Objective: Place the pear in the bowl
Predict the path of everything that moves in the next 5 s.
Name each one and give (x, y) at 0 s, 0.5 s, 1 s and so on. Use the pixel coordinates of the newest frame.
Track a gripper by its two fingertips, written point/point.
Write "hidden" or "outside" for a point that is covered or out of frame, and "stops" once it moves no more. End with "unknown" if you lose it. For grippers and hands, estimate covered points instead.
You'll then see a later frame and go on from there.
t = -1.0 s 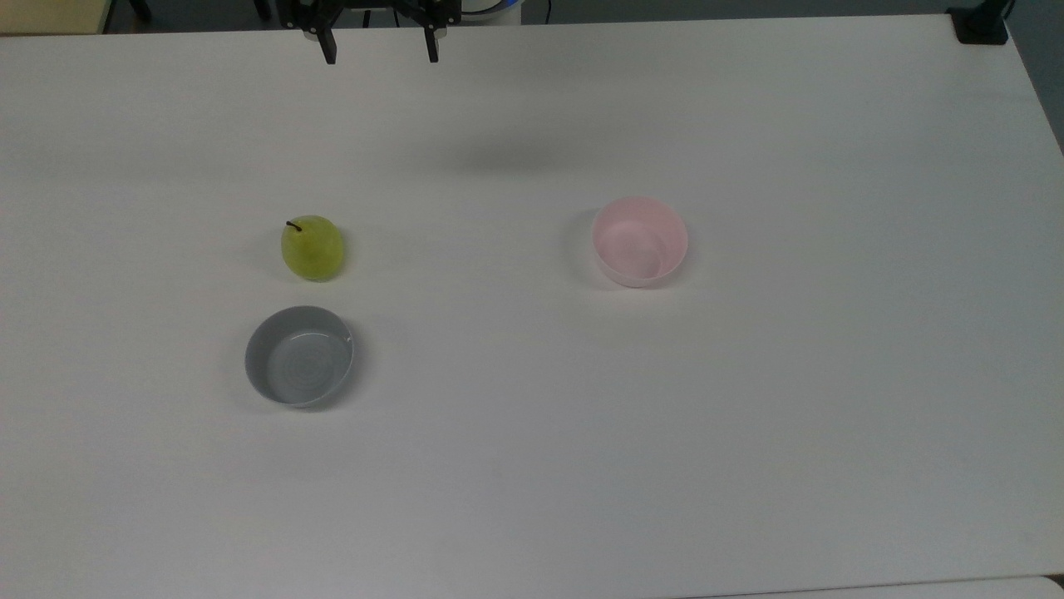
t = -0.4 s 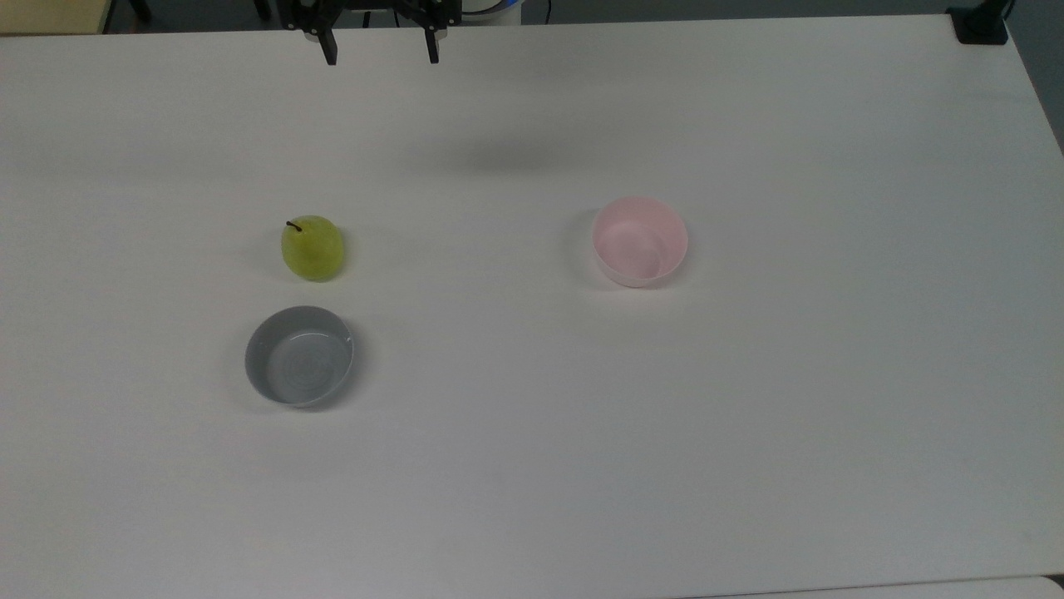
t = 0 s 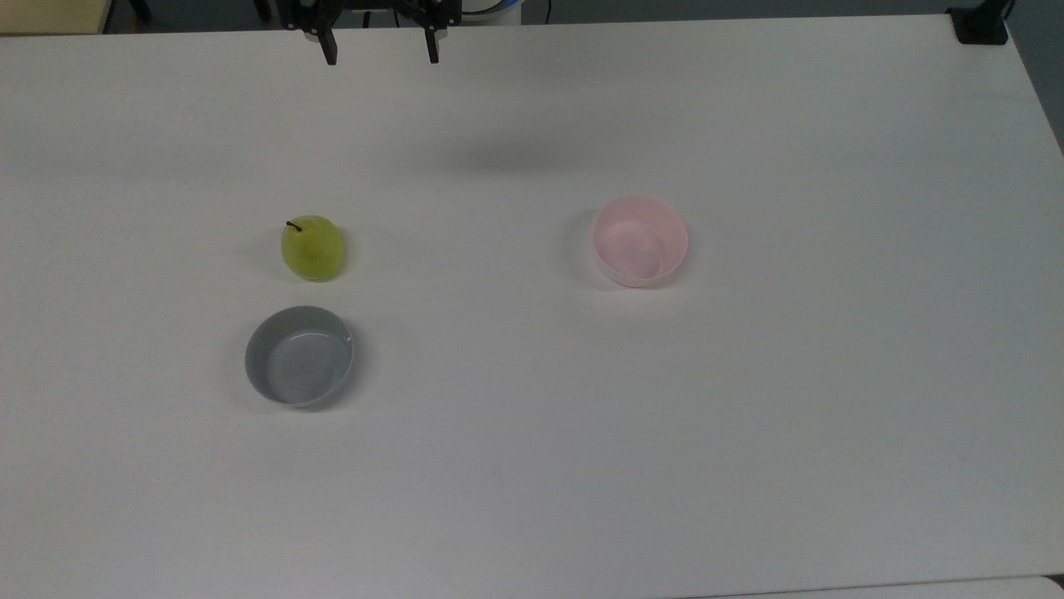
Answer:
green pear: (313, 248) (313, 248) (313, 248) (313, 248) (313, 248) (313, 248) (318, 251) (318, 219) (309, 133) (403, 115) (541, 133)
gripper: (341, 67)/(434, 72) (318, 60)/(414, 64) (223, 45)/(320, 40) (211, 134)/(299, 133) (249, 207)/(325, 213) (276, 246)/(349, 251) (291, 251)/(344, 254) (285, 225)/(341, 228) (274, 138)/(340, 139) (358, 121)/(427, 115) (521, 148)/(585, 139)

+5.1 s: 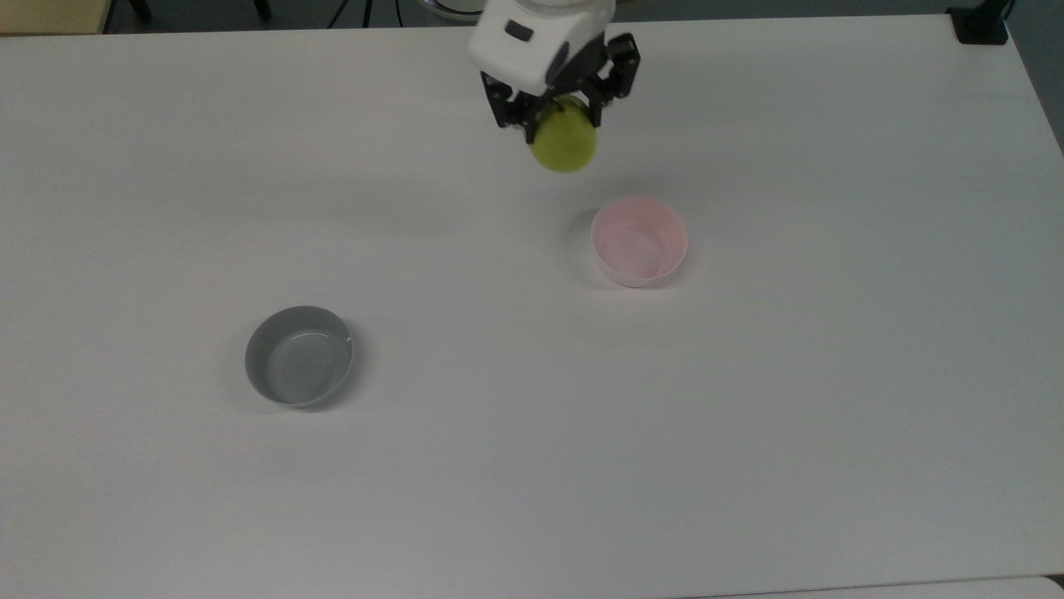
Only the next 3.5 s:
green pear: (562, 136) (624, 197) (646, 230) (644, 235) stops
gripper: (536, 160)/(599, 150) (604, 230)/(661, 221) (627, 264)/(681, 257) (623, 268)/(678, 261) (610, 264)/(686, 255) (526, 179)/(614, 177) (397, 79)/(489, 88) (329, 41)/(424, 52)

